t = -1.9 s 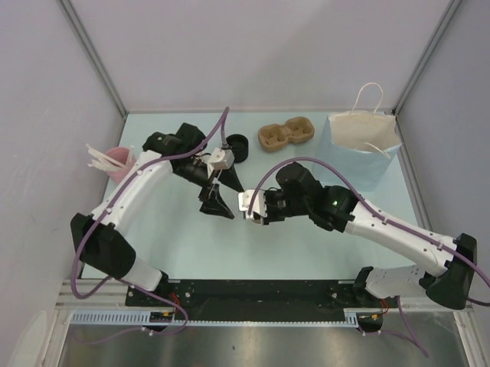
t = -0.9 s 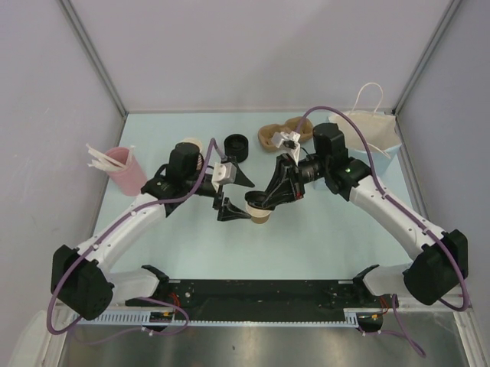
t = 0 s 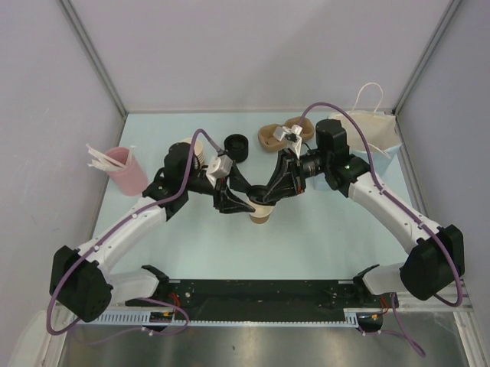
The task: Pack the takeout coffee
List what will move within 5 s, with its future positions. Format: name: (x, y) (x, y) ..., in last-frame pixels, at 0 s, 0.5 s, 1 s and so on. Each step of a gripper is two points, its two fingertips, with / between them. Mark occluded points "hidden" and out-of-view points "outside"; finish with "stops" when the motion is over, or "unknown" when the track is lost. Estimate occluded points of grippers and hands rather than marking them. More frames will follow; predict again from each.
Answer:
black cup lid: (261, 195) (262, 195) (263, 196) (261, 197) (258, 204) (256, 206) (256, 206) (256, 206) (256, 207) (256, 208) (260, 210)
robot's left gripper: (259, 195)/(255, 210) (260, 198)/(258, 204) (257, 201)/(256, 207) (256, 200)/(255, 204) (253, 208)/(252, 210) (253, 209)/(252, 211) (253, 209)/(252, 211) (253, 209)/(252, 211) (253, 209)/(252, 211) (253, 208)/(252, 211) (251, 200)/(250, 207)
robot's right gripper: (263, 197)/(262, 196) (263, 197)/(262, 195) (280, 183)/(284, 162) (281, 211)/(282, 181) (273, 224)/(267, 201) (267, 234)/(260, 217) (266, 227)/(260, 215) (266, 224)/(261, 215) (262, 218)/(261, 215) (261, 218)/(261, 218) (264, 220)/(264, 220)

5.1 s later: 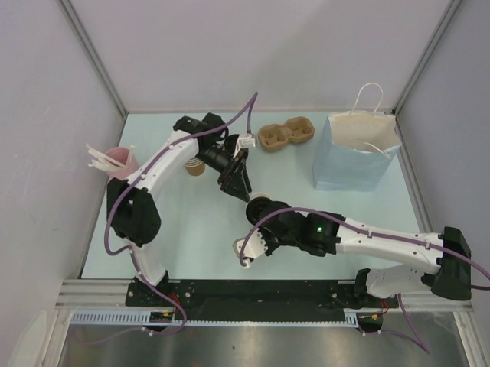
black cup lid: (260, 210) hidden (257, 190) (257, 195) (258, 202) stops
robot's left gripper: (251, 191)/(249, 200) (230, 161)/(229, 185) (217, 167)/(224, 198) (219, 176)/(227, 204) (221, 180)/(229, 207) stops
robot's right gripper: (265, 223)/(265, 223) (269, 215)/(269, 215) (260, 197)/(260, 197) (258, 203)/(258, 203) (258, 205)/(258, 205) (258, 208)/(258, 208) (257, 210)/(257, 210) (256, 212)/(256, 212) stops

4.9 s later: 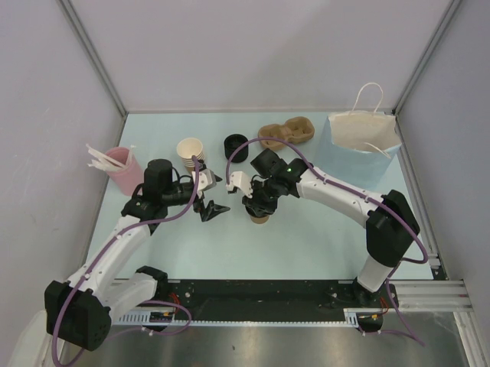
robot's left gripper: (222, 180)/(230, 207) (223, 182)/(230, 208) (231, 182)/(238, 203) (248, 183)/(254, 198) (253, 191)/(259, 204) (253, 192)/(260, 204) (256, 194)/(260, 201) stops
robot's right gripper: (257, 214)/(258, 210) (258, 215)/(259, 204) (268, 205)/(273, 180) (285, 203)/(293, 180) (286, 207)/(293, 183) (285, 209)/(291, 186) (284, 208)/(290, 185) (278, 200)/(284, 187) (274, 195)/(277, 191) (272, 197)/(275, 193) (270, 198)/(273, 195)

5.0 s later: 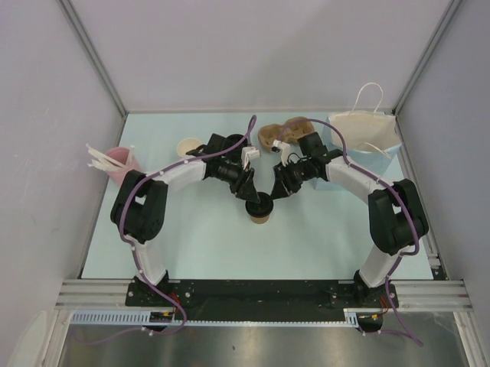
robot's right gripper: (270, 198)/(273, 195) (269, 197)/(272, 194) (268, 197)/(271, 194) (274, 195)/(281, 187) (270, 208)/(276, 202) (269, 209)/(275, 204) (269, 209)/(275, 205) (268, 209)/(275, 204) (278, 205)/(285, 193) (272, 241)/(268, 212) (264, 247)/(258, 220)

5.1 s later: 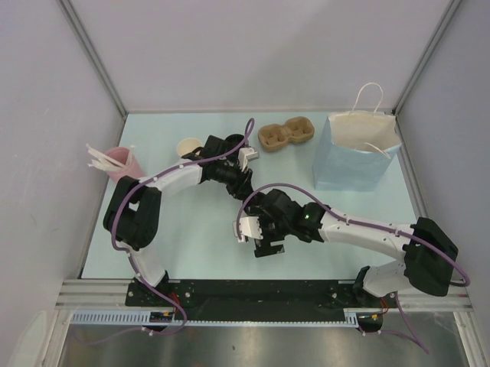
robot's left gripper: (252, 195)/(256, 200) (252, 195)/(256, 200) (252, 195)/(256, 200) (250, 193)/(254, 198) (250, 193)/(253, 198) (249, 191)/(253, 197) (247, 189)/(253, 197) (249, 180)/(255, 190) (228, 160)/(238, 175) (193, 172)/(208, 189) (187, 173)/(203, 188)
robot's right gripper: (263, 247)/(258, 220) (258, 242)/(253, 214) (258, 242)/(254, 215) (255, 240)/(252, 214) (258, 238)/(255, 211) (264, 215)/(266, 187) (270, 207)/(275, 181) (270, 206)/(276, 181) (265, 214)/(269, 188) (259, 212)/(259, 189) (254, 212)/(252, 196)

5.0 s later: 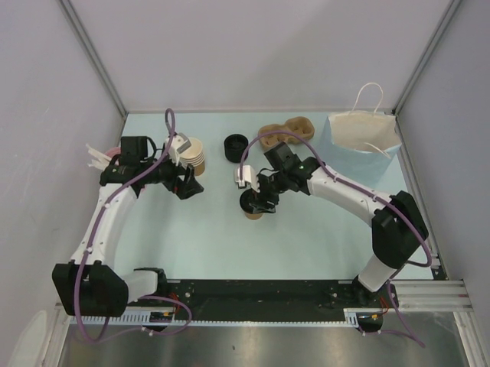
black cup lid: (253, 201) (252, 201) (253, 201) (259, 162) (304, 125) (369, 93) (406, 93) (411, 96) (407, 102) (407, 102) (405, 106)
brown paper cup: (253, 207) (253, 207) (253, 205) (259, 165) (303, 127) (365, 94) hidden (409, 97) (405, 103) (405, 104) hidden
robot's left gripper: (187, 173)/(203, 188) (189, 174)/(204, 189) (190, 175)/(205, 189) (192, 175)/(206, 190) (219, 158)/(229, 181) (276, 129)/(282, 158) (320, 129)/(319, 161) (347, 135)/(342, 165) (358, 130)/(356, 160) (368, 139)/(368, 157) (367, 148)/(367, 148)
robot's right gripper: (254, 212)/(252, 196) (252, 213)/(251, 206) (253, 207)/(253, 207) (250, 187)/(250, 187) (298, 115)/(298, 115) (367, 95)/(367, 95) (402, 96)/(402, 96) (408, 97)/(408, 97) (403, 104)/(403, 104) (403, 105)/(403, 105) (401, 108)/(401, 108)

